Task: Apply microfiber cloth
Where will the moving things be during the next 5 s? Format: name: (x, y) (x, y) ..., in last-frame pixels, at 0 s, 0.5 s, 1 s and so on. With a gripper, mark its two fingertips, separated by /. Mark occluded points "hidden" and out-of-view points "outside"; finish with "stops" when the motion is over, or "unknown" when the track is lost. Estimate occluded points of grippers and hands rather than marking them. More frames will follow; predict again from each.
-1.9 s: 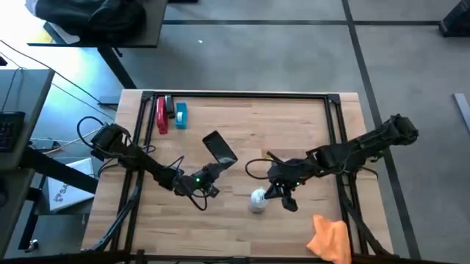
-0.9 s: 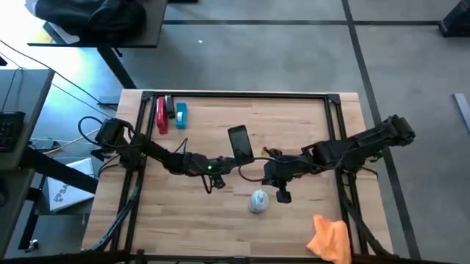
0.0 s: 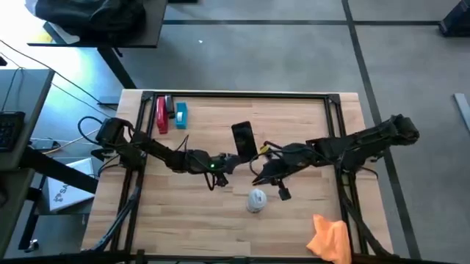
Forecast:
black smartphone: (245, 142) (245, 147) (249, 150) (248, 148) (248, 146) (249, 147) (247, 140) (245, 143) (248, 150) (249, 157) (249, 160)
left gripper: (250, 155)/(249, 158) (250, 161)/(249, 164) (253, 164)/(253, 167) (253, 162)/(253, 165) (253, 160)/(253, 164) (254, 161)/(253, 165) (253, 153)/(252, 157) (251, 157)/(250, 161) (252, 164)/(251, 168) (252, 171)/(251, 175) (251, 173)/(250, 176)

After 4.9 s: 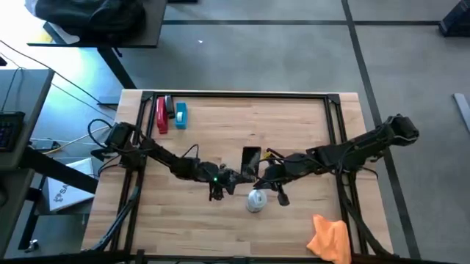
black smartphone: (250, 164) (243, 145) (235, 154) (224, 157) (211, 157) (207, 158) (209, 155) (211, 150) (210, 146) stops
white spray bottle: (256, 200) (256, 200) (256, 200) (256, 200) (256, 200) (256, 200) (257, 201) (264, 188) (279, 168) (298, 160) (314, 164)
left gripper: (251, 177)/(250, 180) (249, 159)/(249, 163) (242, 168)/(242, 171) (231, 166)/(231, 169) (218, 162)/(219, 165) (213, 159)/(215, 162) (215, 157)/(216, 160) (217, 153)/(219, 155) (217, 150)/(219, 153) stops
right gripper: (253, 186)/(255, 189) (253, 186)/(255, 188) (251, 179)/(253, 183) (251, 183)/(257, 189) (251, 188)/(263, 198) (251, 193)/(264, 203) (251, 195)/(264, 204) (258, 182)/(270, 191) (273, 162)/(285, 171) (294, 152)/(304, 163) (311, 154)/(321, 166)

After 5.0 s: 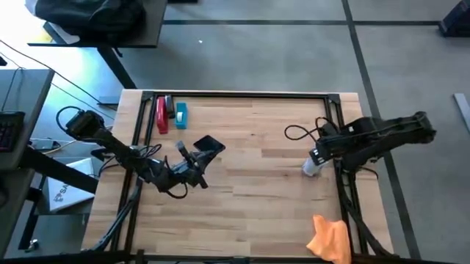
black smartphone: (209, 145) (209, 146) (215, 155) (221, 160) (227, 164) (231, 169) (229, 172) (225, 165) stops
orange microfiber cloth: (330, 240) (330, 240) (330, 240) (330, 240) (330, 240) (330, 240) (328, 239) (279, 210) (233, 169) (220, 161) (215, 162)
left gripper: (217, 148)/(218, 151) (217, 149)/(218, 152) (222, 156)/(223, 159) (226, 160)/(226, 163) (229, 163)/(229, 166) (231, 166)/(231, 169) (232, 165)/(231, 168) (228, 153)/(227, 156) (227, 147)/(226, 150) stops
right gripper: (311, 154)/(321, 166) (314, 147)/(328, 164) (304, 163)/(315, 177) (309, 188)/(322, 202) (313, 213)/(330, 227) (318, 233)/(334, 245) (320, 233)/(326, 238) (275, 204)/(278, 208) (234, 164)/(235, 168) (222, 157)/(222, 161) (216, 158)/(216, 162)

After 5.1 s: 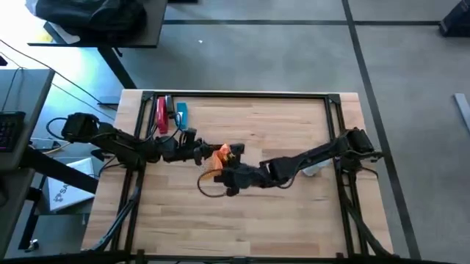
orange microfiber cloth: (217, 162) (228, 146) (217, 153) (222, 151) (227, 148) (228, 154) (227, 165) (225, 146) (233, 133) (225, 157) (226, 173)
right gripper: (218, 159)/(218, 163) (228, 147)/(227, 150) (217, 153)/(217, 156) (224, 151)/(222, 154) (230, 149)/(228, 153) (230, 153)/(229, 157) (227, 162)/(227, 165) (227, 147)/(226, 151) (235, 135)/(234, 139) (225, 154)/(225, 158) (225, 169)/(225, 173)

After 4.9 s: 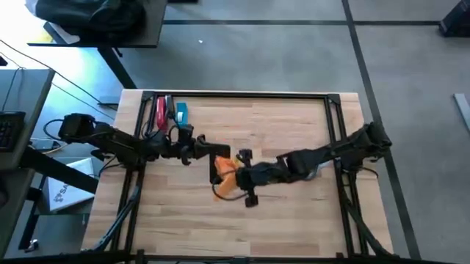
black smartphone: (220, 164) (220, 162) (221, 161) (221, 161) (221, 160) (221, 152) (221, 152) (221, 154) stops
orange microfiber cloth: (226, 176) (223, 160) (220, 144) (220, 150) (219, 161) (217, 175) (214, 164) (213, 159) (218, 180) (225, 158) (219, 156)
left gripper: (222, 148)/(222, 151) (222, 146)/(222, 149) (222, 144)/(222, 147) (222, 145)/(222, 148) (222, 144)/(222, 146) (222, 136)/(221, 139) (222, 136)/(221, 139) (222, 138)/(221, 141) stops
right gripper: (225, 172)/(225, 175) (224, 158)/(224, 162) (223, 144)/(222, 148) (221, 149)/(220, 153) (218, 158)/(218, 162) (217, 173)/(217, 177) (216, 162)/(215, 166) (215, 157)/(214, 161) (218, 177)/(218, 180) (227, 159)/(225, 162) (220, 155)/(219, 158)

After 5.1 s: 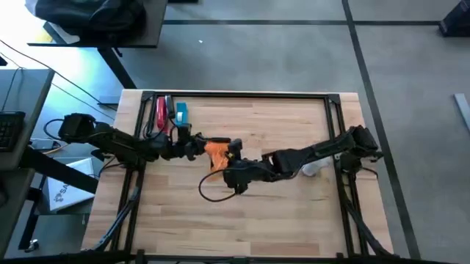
black smartphone: (221, 158) (221, 155) (222, 154) (222, 155) (222, 155) (222, 154) (223, 153) (223, 150) (222, 147) stops
orange microfiber cloth: (217, 158) (219, 168) (217, 148) (211, 165) (210, 161) (211, 166) (217, 150) (218, 139) (212, 147) (212, 172) (211, 165)
left gripper: (222, 142)/(222, 144) (222, 139)/(222, 142) (222, 138)/(222, 141) (222, 140)/(222, 143) (222, 140)/(222, 143) (222, 139)/(222, 142) (222, 138)/(221, 141) (220, 135)/(220, 138) (218, 132)/(218, 135) (217, 129)/(217, 132) (217, 128)/(217, 131)
right gripper: (218, 155)/(217, 159) (219, 164)/(219, 168) (219, 147)/(218, 150) (210, 161)/(211, 164) (210, 158)/(210, 162) (211, 162)/(211, 166) (218, 149)/(217, 153) (219, 141)/(218, 144) (213, 146)/(212, 150) (212, 169)/(212, 173) (213, 165)/(212, 168)

